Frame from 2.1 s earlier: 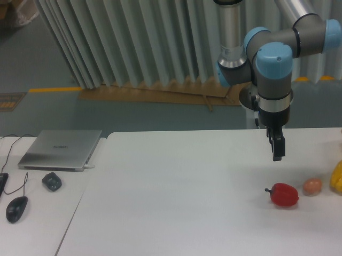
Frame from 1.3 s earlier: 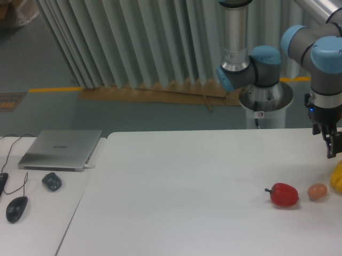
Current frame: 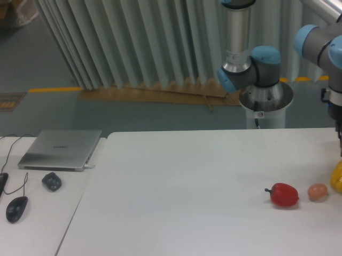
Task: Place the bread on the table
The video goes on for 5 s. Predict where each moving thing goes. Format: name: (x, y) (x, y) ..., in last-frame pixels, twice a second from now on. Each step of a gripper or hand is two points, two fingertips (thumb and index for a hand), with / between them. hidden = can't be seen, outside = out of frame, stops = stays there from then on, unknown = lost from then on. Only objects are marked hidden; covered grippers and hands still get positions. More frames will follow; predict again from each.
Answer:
human hand: outside outside outside outside outside outside outside (1, 204)/(6, 198) outside (2, 227)/(0, 220) (4, 228)/(2, 220)
gripper: outside/(340, 133) outside outside outside outside outside outside outside outside outside outside

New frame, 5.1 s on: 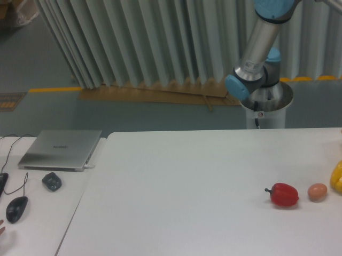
golden bread piece: hidden hidden hidden hidden hidden hidden hidden (338, 142) (328, 158) (319, 176) (329, 189)
human hand: (5, 228)/(3, 220) (3, 215)/(1, 210) (3, 201)/(0, 198) outside (2, 204)/(0, 199) (2, 200)/(0, 196) (8, 196)/(5, 192) (13, 196)/(9, 190) stops
gripper: outside outside outside outside outside outside outside outside (326, 162)/(323, 154) (329, 179)/(326, 171) outside/(341, 185)

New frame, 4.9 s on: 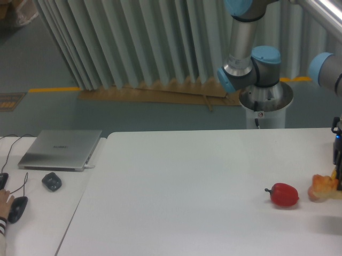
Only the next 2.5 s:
golden bread piece: (328, 188) (338, 196) (340, 207) (340, 210) stops
gripper: outside/(339, 183) outside outside/(340, 180) outside/(335, 177) (335, 192)/(322, 167) (325, 176)/(311, 152)

